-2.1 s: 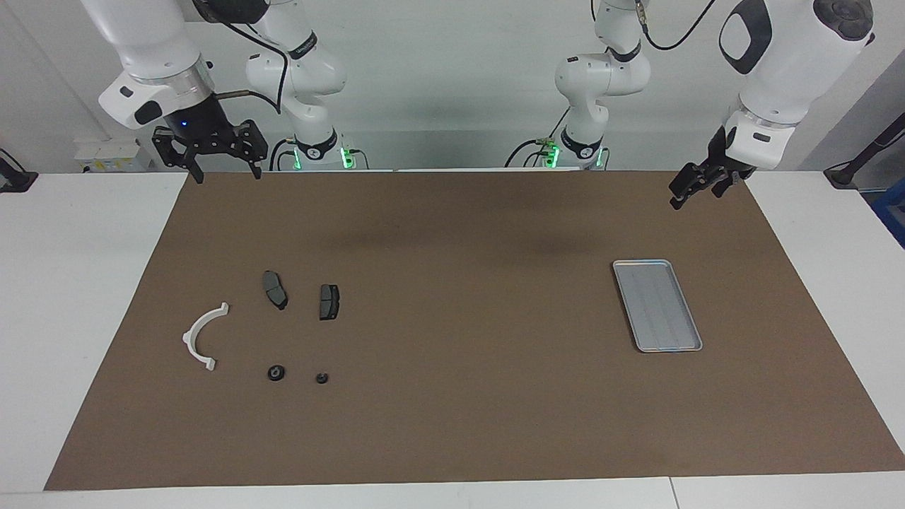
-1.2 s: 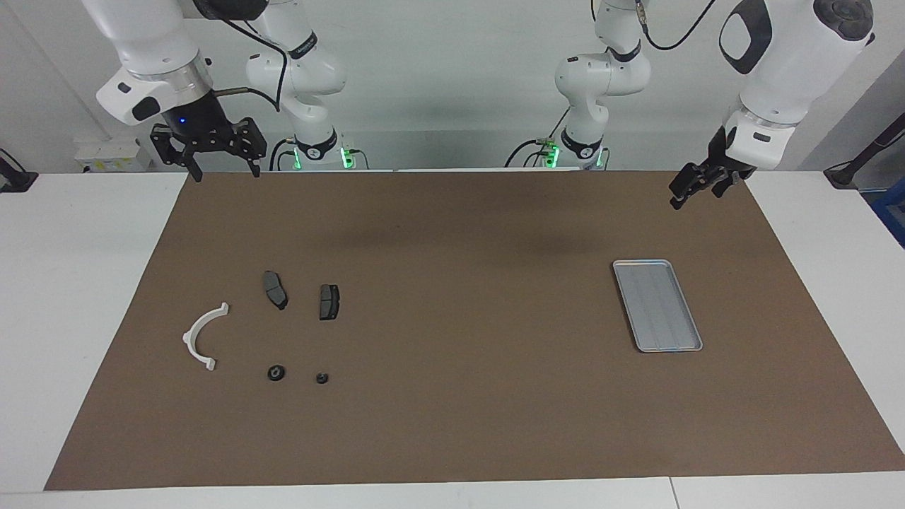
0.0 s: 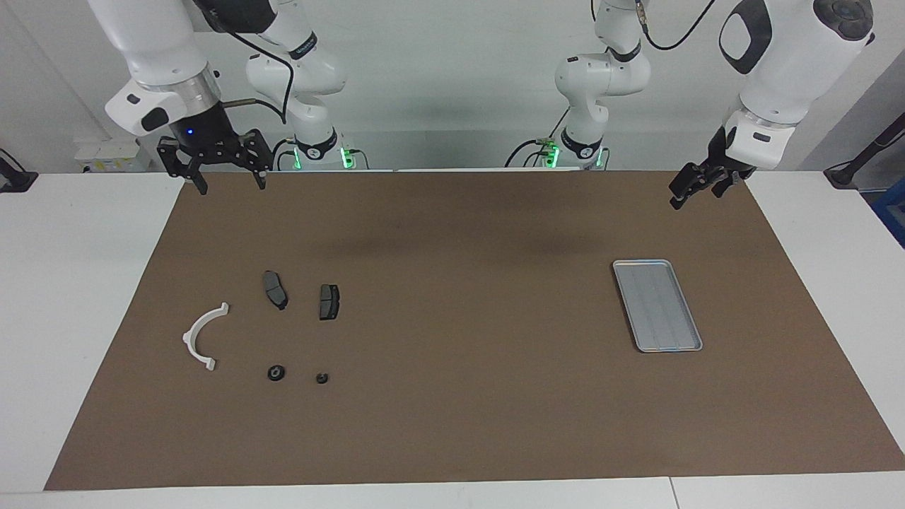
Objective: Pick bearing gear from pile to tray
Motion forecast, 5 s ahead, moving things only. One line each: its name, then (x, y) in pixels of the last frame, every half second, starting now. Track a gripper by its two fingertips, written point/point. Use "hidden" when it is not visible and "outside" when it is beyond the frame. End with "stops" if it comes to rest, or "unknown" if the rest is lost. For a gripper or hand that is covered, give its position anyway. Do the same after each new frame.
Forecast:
small black bearing gear: (322, 378) (322, 378) (322, 378) (322, 378) (322, 378) (322, 378) (322, 378) (330, 353) (380, 281) (466, 228) (505, 242)
robot's right gripper: (206, 191)/(260, 187) (248, 281)/(296, 279) (289, 339)/(332, 339) (298, 367)/(340, 368) (300, 374)/(342, 375) (306, 380)/(336, 380) (316, 383)/(327, 384) (312, 368)/(323, 369) (364, 271)/(376, 271) (465, 215)/(476, 218) (499, 238)/(509, 242)

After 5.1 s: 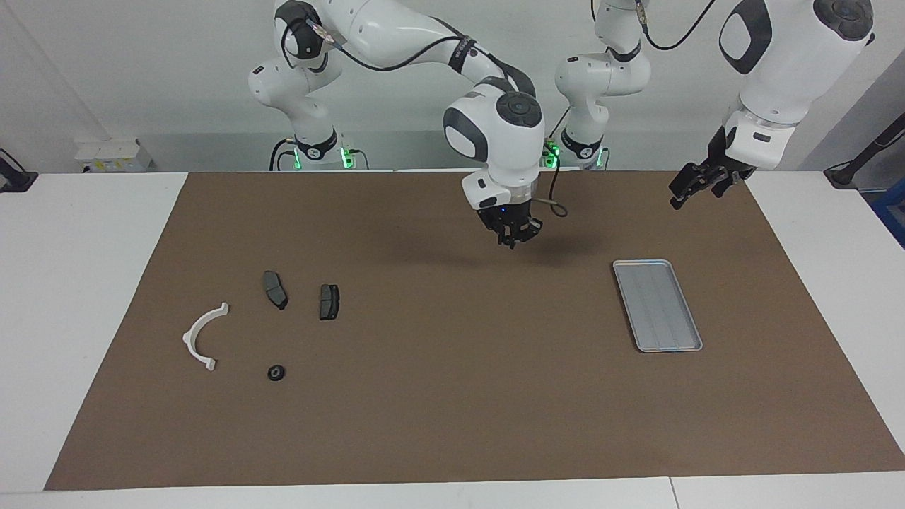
small black bearing gear: (511, 245) (509, 279) stops
robot's left gripper: (678, 205)/(716, 193) (678, 205)/(716, 193) (678, 205)/(716, 193) (678, 205)/(716, 193) (677, 205)/(716, 193) (674, 200)/(713, 189) (629, 220)/(668, 210) (529, 274)/(563, 259) (501, 294)/(531, 277) (495, 291)/(521, 276) (497, 290)/(515, 280)
robot's right gripper: (502, 243)/(511, 247) (503, 281)/(511, 285) (500, 286)/(508, 289) (474, 270)/(507, 288) (393, 272)/(439, 280) (283, 320)/(334, 315) (243, 353)/(291, 347) (245, 371)/(289, 366) (254, 374)/(297, 370) (258, 378)/(300, 374) (267, 380)/(287, 378)

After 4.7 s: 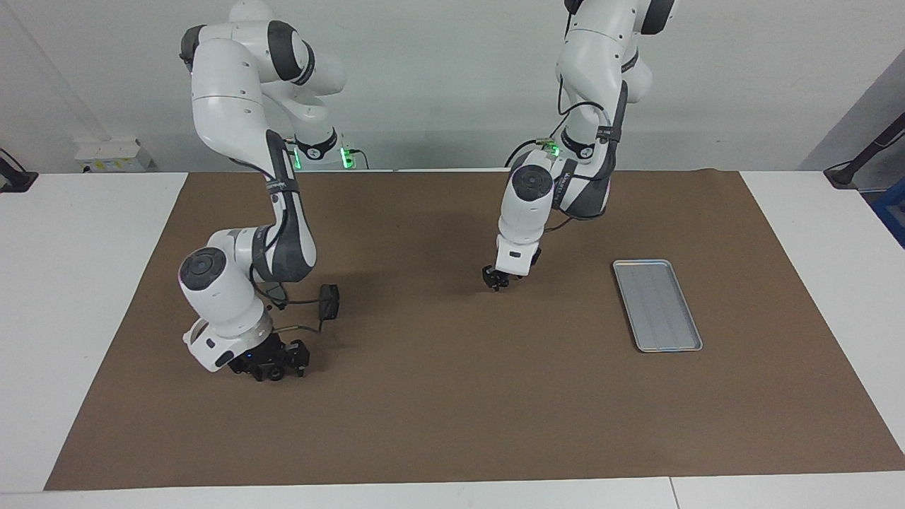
small black bearing gear: (503, 283) (503, 283) (509, 282) (573, 267) (638, 270) (644, 272) stops
larger black bearing gear: (276, 373) (276, 373) (274, 370) (268, 347) (416, 245) (491, 226) (502, 247) (502, 266) (502, 285) stops
robot's left gripper: (496, 290)/(517, 278) (498, 289)/(514, 281) (509, 287)/(516, 282) (613, 266)/(622, 264) (649, 272)/(658, 271) (643, 275)/(652, 274) (641, 280)/(650, 279) (640, 281)/(650, 280) (632, 280)/(664, 275) (577, 287)/(608, 273) (502, 298)/(530, 279)
robot's right gripper: (260, 378)/(298, 375) (269, 379)/(285, 378) (269, 375)/(285, 374) (274, 325)/(292, 322) (403, 242)/(421, 245) (487, 222)/(502, 228) (497, 264)/(509, 270) (495, 285)/(508, 291) (485, 289)/(506, 298) (434, 311)/(470, 326) (304, 342)/(348, 346)

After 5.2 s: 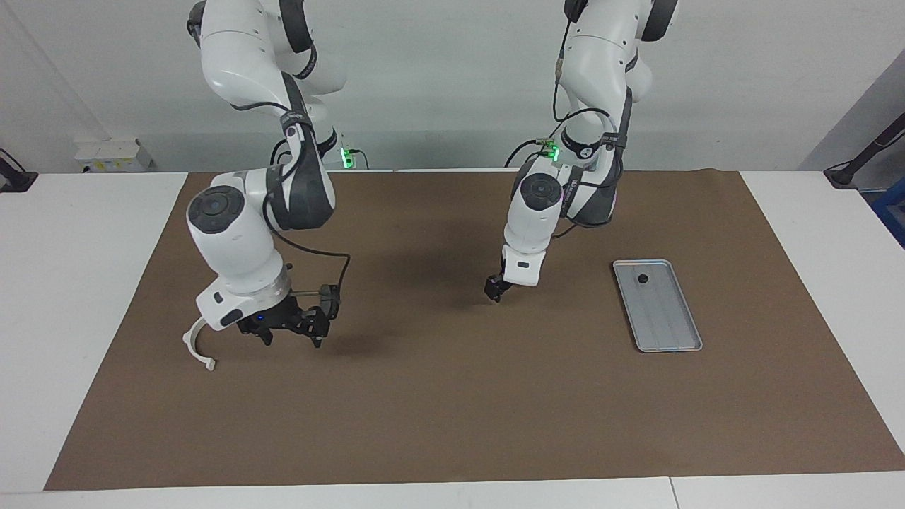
larger black bearing gear: (499, 287) (499, 287) (499, 287) (497, 288) (559, 297) (632, 300) (661, 305) (660, 314) stops
robot's left gripper: (497, 301)/(523, 284) (493, 300)/(516, 284) (494, 297)/(513, 284) (499, 295)/(508, 288) (571, 303)/(581, 296) (643, 303)/(653, 298) (664, 313)/(675, 309) (660, 322)/(671, 318) (657, 324)/(670, 319) (667, 297)/(699, 284) (675, 227)/(711, 214)
robot's right gripper: (271, 342)/(317, 344) (217, 299)/(267, 299) (196, 241)/(251, 238) (196, 185)/(250, 182) (193, 179)/(247, 176) (191, 182)/(245, 179) (198, 181)/(250, 181) (202, 181)/(254, 182) (206, 184)/(257, 185) stops

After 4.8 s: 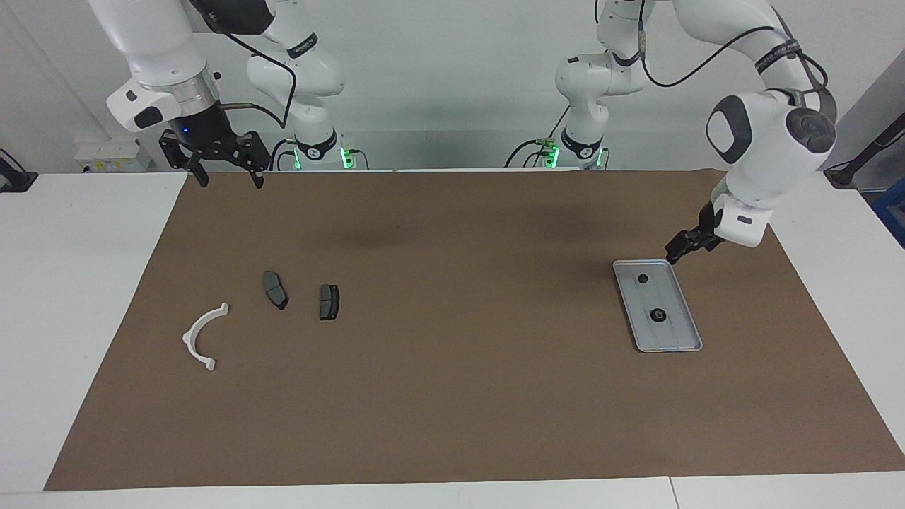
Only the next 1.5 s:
robot's left gripper: (674, 249)/(708, 236) (674, 223)/(709, 211) (677, 223)/(714, 213) (682, 219)/(720, 210)

